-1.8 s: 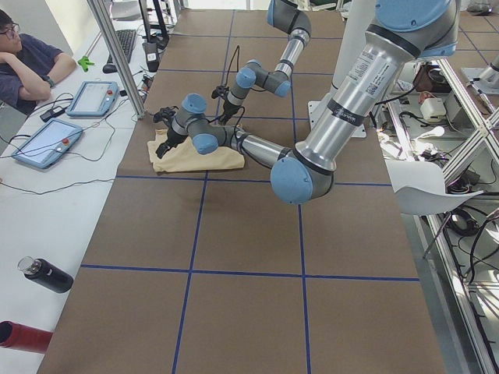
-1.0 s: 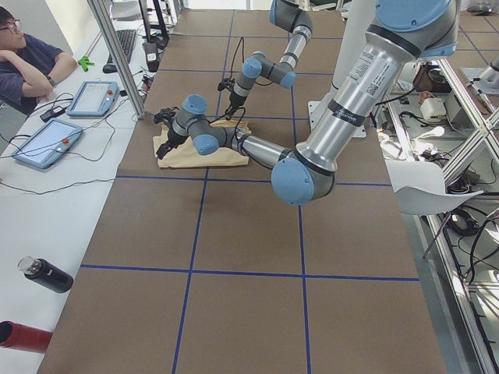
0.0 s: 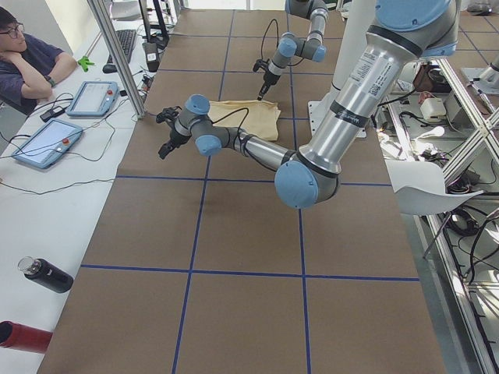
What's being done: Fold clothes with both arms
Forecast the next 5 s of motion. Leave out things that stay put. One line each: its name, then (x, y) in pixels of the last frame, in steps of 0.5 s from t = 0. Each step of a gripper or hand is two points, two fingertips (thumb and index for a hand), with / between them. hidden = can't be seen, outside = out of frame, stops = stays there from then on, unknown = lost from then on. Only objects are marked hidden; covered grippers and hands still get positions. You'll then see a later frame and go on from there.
hand on the left: (7, 48)/(4, 37) (11, 49)/(15, 38) stops
robot's left gripper: (162, 157)/(176, 147) (163, 158)/(177, 148) (163, 158)/(177, 148) (164, 160)/(178, 150) (165, 159)/(179, 149) (183, 148)/(194, 135) (239, 136)/(244, 119) (269, 139)/(269, 123) (276, 139)/(275, 131) stops
robot's right gripper: (258, 100)/(258, 99) (249, 99)/(254, 91) (248, 106)/(251, 96) (250, 103)/(252, 93) (255, 90)/(256, 80) (255, 86)/(256, 76) (258, 79)/(260, 71) stops

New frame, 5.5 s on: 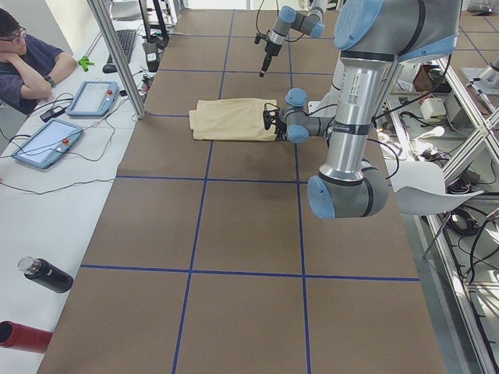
pale yellow shirt: (235, 120) (235, 120) (235, 120) (235, 120) (235, 120) (235, 120) (235, 119) (235, 118) (241, 117) (251, 117) (257, 116)
robot's left gripper: (277, 140)/(276, 134) (276, 137)/(276, 137) (276, 136)/(276, 136) (276, 136)/(276, 135) (275, 135)/(275, 135) (275, 135)/(274, 135) (275, 134)/(275, 134) (275, 131)/(275, 130) (286, 110)/(286, 110) (299, 100)/(299, 100) (275, 107)/(275, 106)
robot's right gripper: (260, 77)/(262, 71) (261, 79)/(263, 72) (261, 90)/(267, 83) (267, 101)/(275, 95) (270, 109)/(279, 103) (272, 111)/(280, 106) (273, 111)/(276, 109) (270, 105)/(271, 105) (283, 87)/(283, 87) (292, 77)/(293, 77) (263, 85)/(264, 85)

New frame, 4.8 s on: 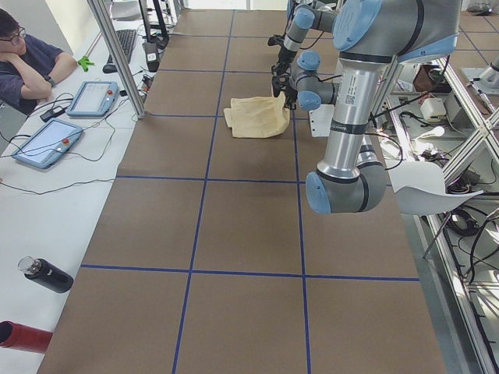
pale yellow shirt: (258, 116) (254, 116) (249, 117) stops
robot's left gripper: (286, 106)/(286, 106) (254, 109)/(254, 108) (237, 121)/(237, 120) (229, 127)/(230, 125) (220, 128)/(226, 115) (205, 136)/(217, 123) (181, 166)/(198, 154) (175, 201)/(194, 186) (182, 239)/(199, 219) (205, 265)/(219, 240) (212, 276)/(224, 249)
robot's right gripper: (274, 82)/(275, 82) (248, 88)/(248, 88) (237, 93)/(238, 92) (223, 98)/(226, 96) (217, 96)/(228, 90) (218, 72)/(225, 64) (230, 30)/(231, 21) (250, 2)/outside (264, 1)/outside (262, 5)/outside (260, 7)/(260, 0)

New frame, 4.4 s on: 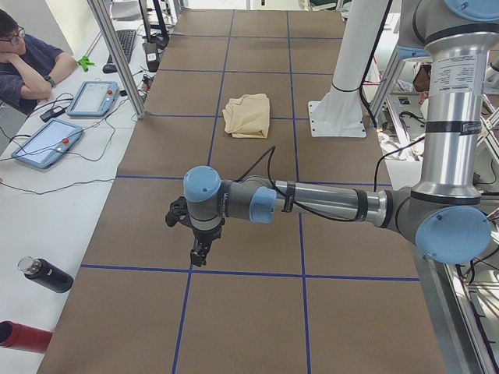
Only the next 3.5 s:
robot's left gripper: (203, 261)/(217, 237) (212, 275)/(224, 248) (212, 277)/(224, 250) (211, 275)/(224, 249) (212, 276)/(225, 249) (217, 280)/(229, 253) stops

